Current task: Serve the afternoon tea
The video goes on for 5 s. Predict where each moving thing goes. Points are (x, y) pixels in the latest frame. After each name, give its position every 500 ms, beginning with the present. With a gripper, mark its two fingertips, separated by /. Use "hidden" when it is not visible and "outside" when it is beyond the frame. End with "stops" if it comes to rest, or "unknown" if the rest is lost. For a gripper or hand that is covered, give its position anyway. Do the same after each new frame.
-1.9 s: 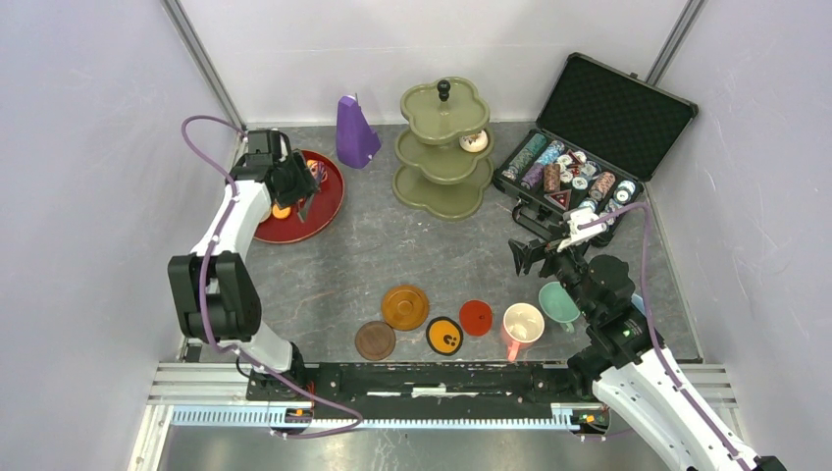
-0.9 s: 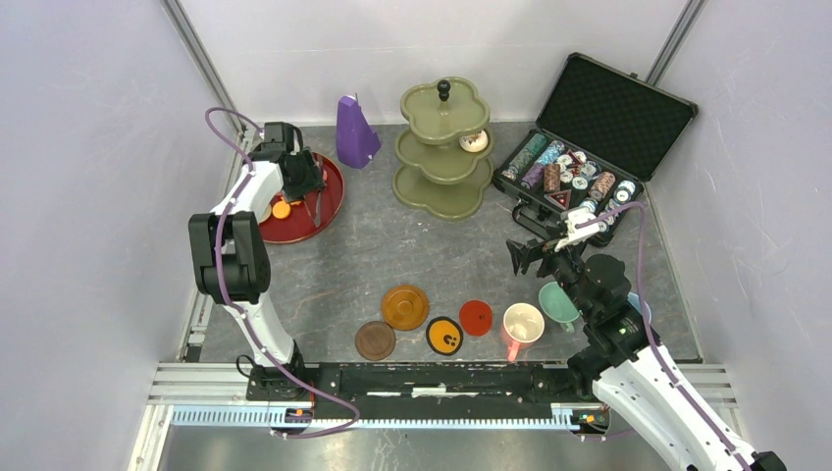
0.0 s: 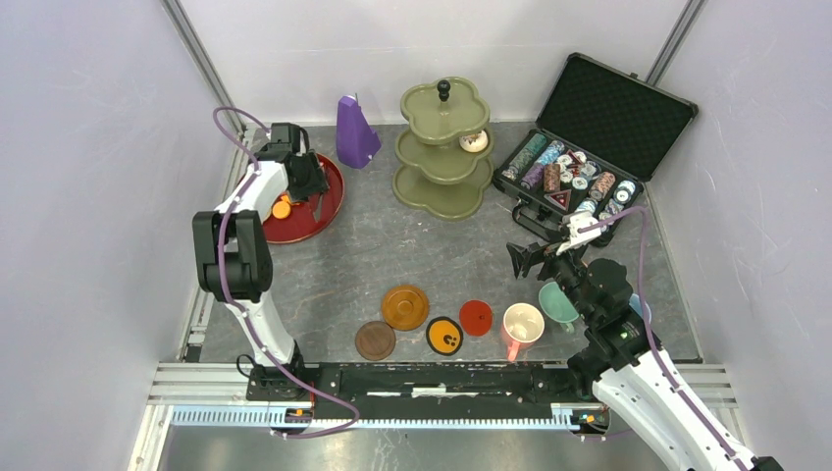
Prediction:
metal tongs: (318, 193) (316, 196) (340, 212) (391, 220) (438, 221) (457, 217) (470, 212) (474, 209) (471, 216) (461, 225) (396, 220)
salmon pink cake slice: (318, 173) (318, 173) (352, 182) (405, 189) (453, 189) hidden hidden hidden (477, 176) (473, 180) (472, 181)
robot's left gripper: (310, 198)/(327, 191) (309, 201)/(323, 195) (336, 213)/(351, 210) (400, 236)/(415, 237) (434, 221)/(448, 222) (459, 215)/(473, 217) (460, 211)/(476, 213) (461, 206)/(481, 207) (456, 211)/(480, 211) (446, 218)/(474, 220) (394, 228)/(419, 226)
robot's right gripper: (509, 242)/(545, 230) (510, 242)/(546, 229) (509, 243)/(545, 229) (507, 243)/(543, 230) (509, 245)/(546, 232) (516, 245)/(553, 232) (522, 244)/(561, 233) (523, 245)/(561, 233) (522, 245)/(560, 233) (518, 243)/(556, 231) (516, 244)/(554, 232)

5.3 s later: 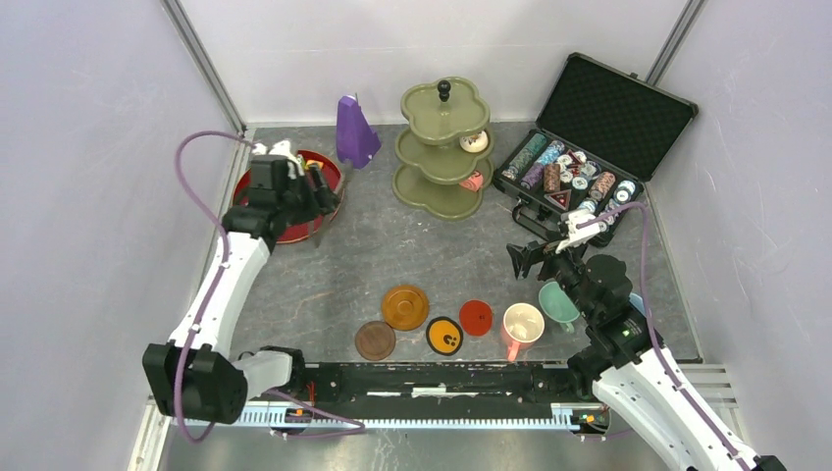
metal tongs: (329, 207) (273, 207) (269, 210) (268, 211) (269, 209) (275, 196) (358, 202) (432, 205) (435, 190) (433, 193) (424, 198)
blue frosted donut: hidden hidden hidden hidden hidden (265, 173) (365, 174) (451, 174) (450, 160) stops
robot's left gripper: (313, 210)/(338, 200) (256, 222)/(279, 202) (253, 220)/(273, 201) (254, 221)/(272, 204) (260, 220)/(273, 208) (263, 202)/(275, 190) (375, 207)/(389, 203) (424, 201)/(439, 201) (429, 182)/(445, 182) (421, 188)/(444, 187) (416, 189)/(441, 189)

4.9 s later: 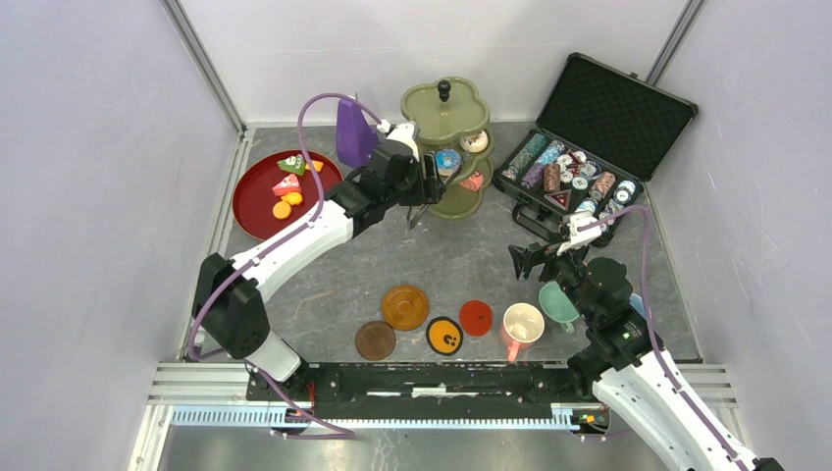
metal tongs: (432, 193) (396, 218) (362, 230) (330, 220) (297, 210) (298, 213) (300, 216) (302, 219) (301, 218) (295, 215) (287, 203)
pink strawberry cake slice: (287, 185) (287, 185) (287, 185) hidden hidden hidden hidden hidden hidden hidden (282, 167)
robot's left gripper: (418, 188)/(444, 188) (398, 210)/(421, 218) (311, 218)/(338, 215) (267, 193)/(294, 179) (271, 203)/(297, 190) (283, 235)/(315, 220) (289, 237)/(321, 224) (285, 233)/(311, 221) (286, 236)/(311, 225) (286, 225)/(302, 219) (281, 218)/(294, 213)

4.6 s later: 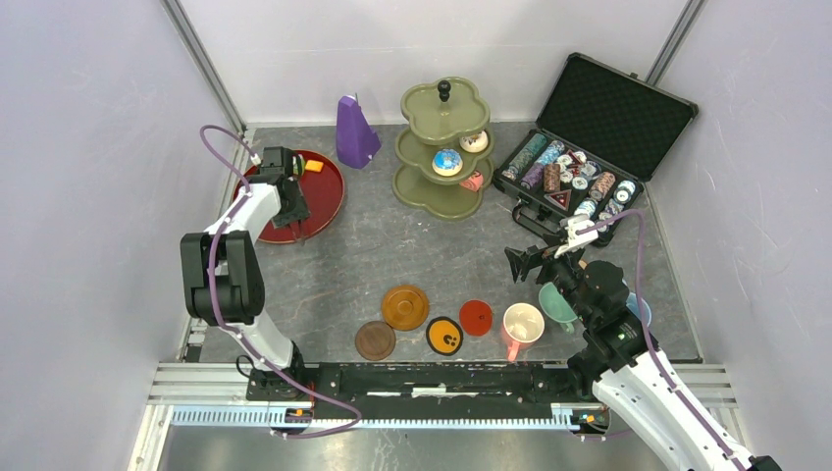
metal tongs: (294, 215) (285, 199) (319, 199) (378, 213) (397, 209) (400, 206) (395, 207) (356, 207) (293, 191) (290, 180) (291, 176)
pink strawberry cake slice: hidden (282, 167) (326, 168) (393, 184) (410, 182) stops
robot's left gripper: (287, 225)/(301, 220) (278, 215)/(292, 210) (313, 205)/(327, 201) (372, 221)/(384, 220) (396, 213)/(407, 213) (391, 210)/(409, 210) (385, 210)/(404, 210) (342, 214)/(363, 214) (282, 198)/(303, 190) (279, 193)/(298, 184) (281, 187)/(299, 179)

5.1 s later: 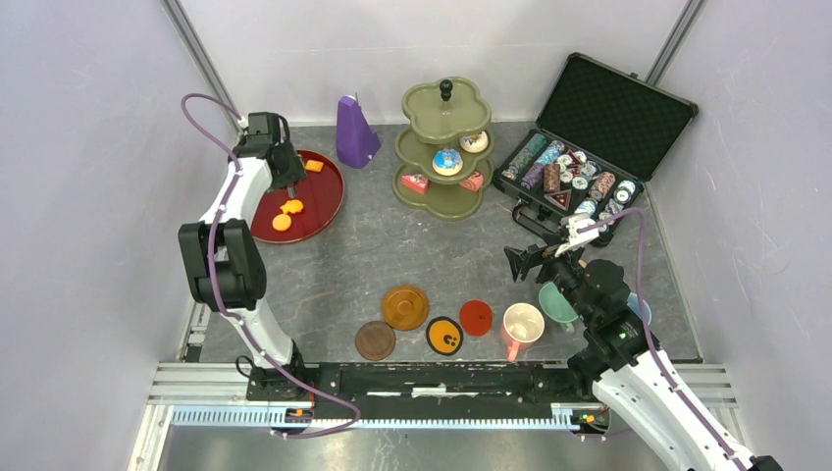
metal tongs: (291, 176) (291, 176) (291, 177) (301, 179) (360, 207) (424, 232) (437, 218) (431, 220) (405, 223) (362, 224) (293, 224)
green cake slice: (293, 164) hidden hidden hidden (371, 183) (440, 208) (450, 194) (453, 199) stops
robot's left gripper: (282, 186)/(299, 178) (284, 184)/(299, 177) (284, 183)/(297, 178) (280, 183)/(293, 177) (361, 223)/(374, 221) (416, 237)/(429, 238) (429, 221)/(442, 221) (426, 225)/(444, 226) (410, 223)/(429, 225) (338, 224)/(357, 222) (284, 234)/(304, 225)

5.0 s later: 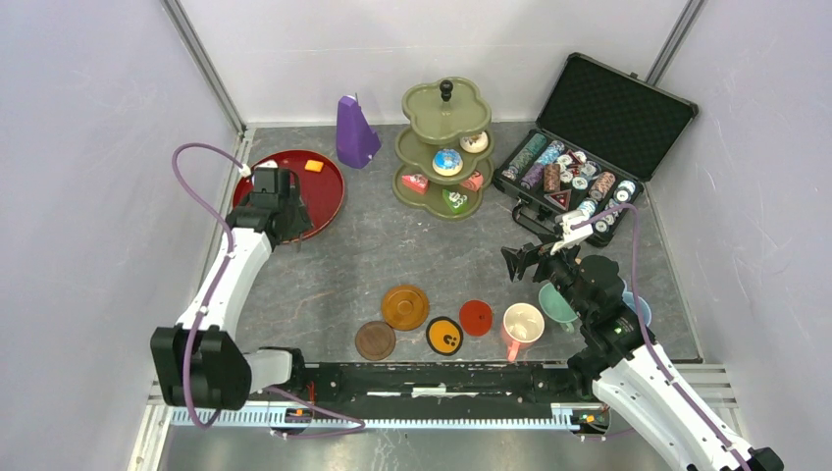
metal tongs: (293, 224) (291, 220) (292, 221) (293, 224) (296, 225) (301, 223) (306, 220) (307, 219) (307, 221) (306, 220) (304, 199)
orange fish-shaped pastry: hidden hidden hidden hidden (294, 205) (301, 202) (309, 199) (307, 200) (301, 200) (299, 200) (298, 165)
robot's left gripper: (284, 233)/(304, 225) (286, 225)/(300, 218) (285, 226)/(300, 218) (285, 232)/(302, 224) (290, 234)/(303, 227) (305, 229)/(314, 224) (300, 222)/(314, 213) (303, 230)/(316, 219) (307, 230)/(316, 222) (308, 228)/(314, 222) (300, 207)/(307, 201)

